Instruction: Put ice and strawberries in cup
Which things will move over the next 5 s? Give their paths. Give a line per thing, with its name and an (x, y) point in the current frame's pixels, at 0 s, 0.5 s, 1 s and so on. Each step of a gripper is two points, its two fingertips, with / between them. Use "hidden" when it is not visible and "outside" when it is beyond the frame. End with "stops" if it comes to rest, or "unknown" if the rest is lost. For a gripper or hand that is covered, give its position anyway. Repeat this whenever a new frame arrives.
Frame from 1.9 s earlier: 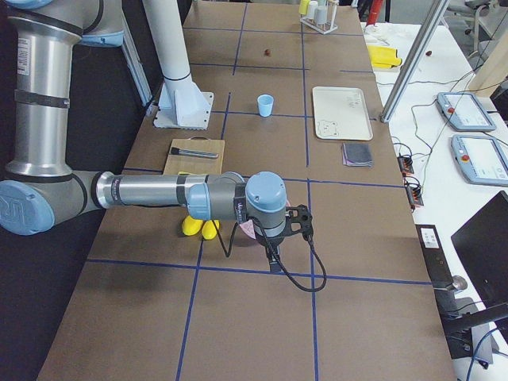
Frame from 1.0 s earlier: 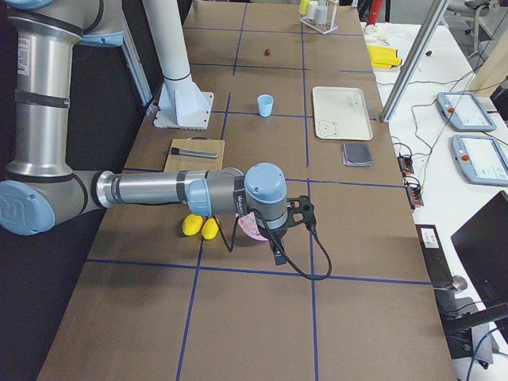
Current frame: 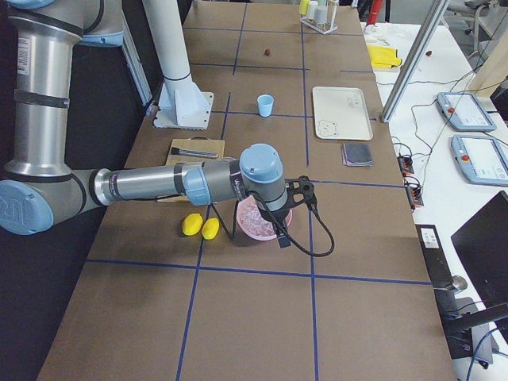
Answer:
clear ice cube: hidden hidden hidden (271, 210) (271, 210) (271, 210) (271, 210) (274, 201) (282, 177) (291, 153) (291, 133)
robot's right gripper: (279, 209)/(287, 235) (278, 186)/(290, 207) (271, 187)/(283, 206) (268, 190)/(279, 209) (265, 195)/(275, 210) (264, 198)/(272, 211) (264, 201)/(270, 212) (265, 205)/(268, 210) (269, 196)/(272, 200) (286, 163)/(288, 167) (285, 123)/(286, 126)

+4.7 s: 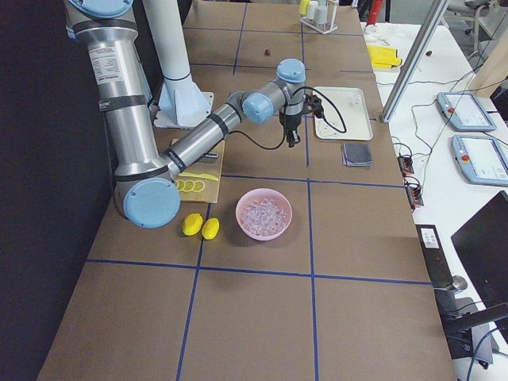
clear ice cube: (294, 144) (290, 126) (285, 108) (280, 90) (276, 92) (272, 94) (269, 96) hidden hidden hidden hidden
robot's right gripper: (289, 145)/(291, 149) (281, 112)/(282, 116) (278, 95)/(278, 98) (278, 87)/(279, 90) (278, 85)/(278, 87) (274, 90)/(274, 93) (268, 95)/(268, 97) (261, 95)/(261, 97) (260, 90)/(260, 97) (262, 86)/(263, 97) (273, 89)/(275, 101)

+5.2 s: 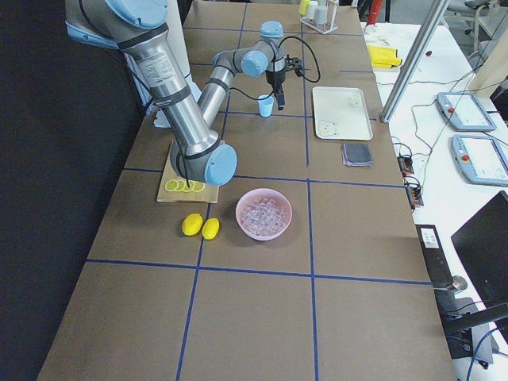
clear ice cube: (264, 221) (264, 221) (264, 221) (264, 221) (264, 221) hidden hidden hidden (266, 215) (271, 202) (281, 172)
robot's right gripper: (276, 97)/(281, 110) (280, 126)/(288, 141) (269, 169)/(275, 188) (269, 199)/(271, 220) (269, 204)/(271, 223) (265, 206)/(267, 224) (264, 210)/(266, 227) (264, 213)/(265, 224) (266, 213)/(267, 219) (276, 192)/(276, 198) (287, 162)/(288, 167)

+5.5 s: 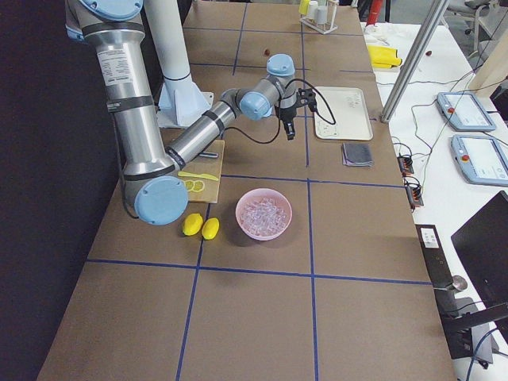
clear ice cube: (291, 139) (281, 121) (271, 103) hidden hidden hidden hidden hidden hidden hidden hidden
robot's right gripper: (287, 123)/(288, 128) (277, 97)/(278, 101) (269, 91)/(269, 95) (268, 92)/(268, 95) (267, 89)/(267, 97) (269, 88)/(270, 100) (278, 105)/(283, 118) (281, 140)/(289, 156) (267, 175)/(275, 194) (261, 191)/(266, 211) (260, 199)/(263, 217)

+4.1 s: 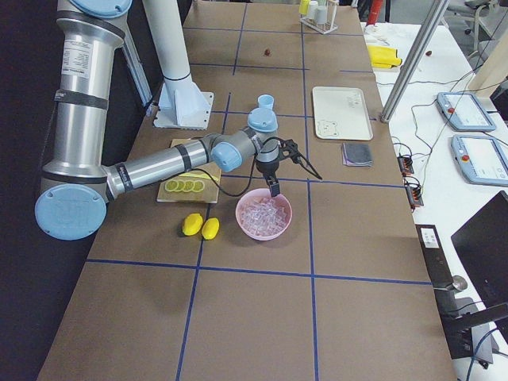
clear ice cube: (257, 217) (257, 217) (257, 217) (257, 217) (257, 217) (257, 217) (257, 217) (257, 217) (257, 217) (267, 199) (280, 173)
robot's right gripper: (264, 182)/(271, 201) (261, 194)/(265, 213) (260, 201)/(263, 219) (260, 206)/(262, 223) (259, 207)/(261, 223) (258, 207)/(260, 221) (257, 208)/(259, 220) (255, 209)/(256, 221) (254, 213)/(255, 219) (256, 202)/(257, 207) (276, 173)/(277, 178)

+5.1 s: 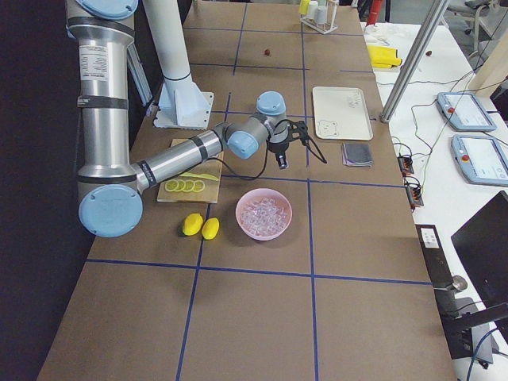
clear ice cube: (283, 167) (281, 135) (278, 103) hidden hidden hidden hidden hidden hidden hidden hidden
robot's left gripper: outside outside outside outside outside outside outside outside outside outside (286, 9)/(282, 14)
robot's right gripper: (281, 164)/(282, 169) (283, 118)/(284, 122) (278, 87)/(278, 90) (271, 91)/(271, 94) (266, 95)/(266, 98) (263, 88)/(263, 99) (280, 87)/(281, 100) (307, 115)/(314, 131) (304, 174)/(316, 195) (275, 220)/(282, 247) (269, 227)/(275, 254)

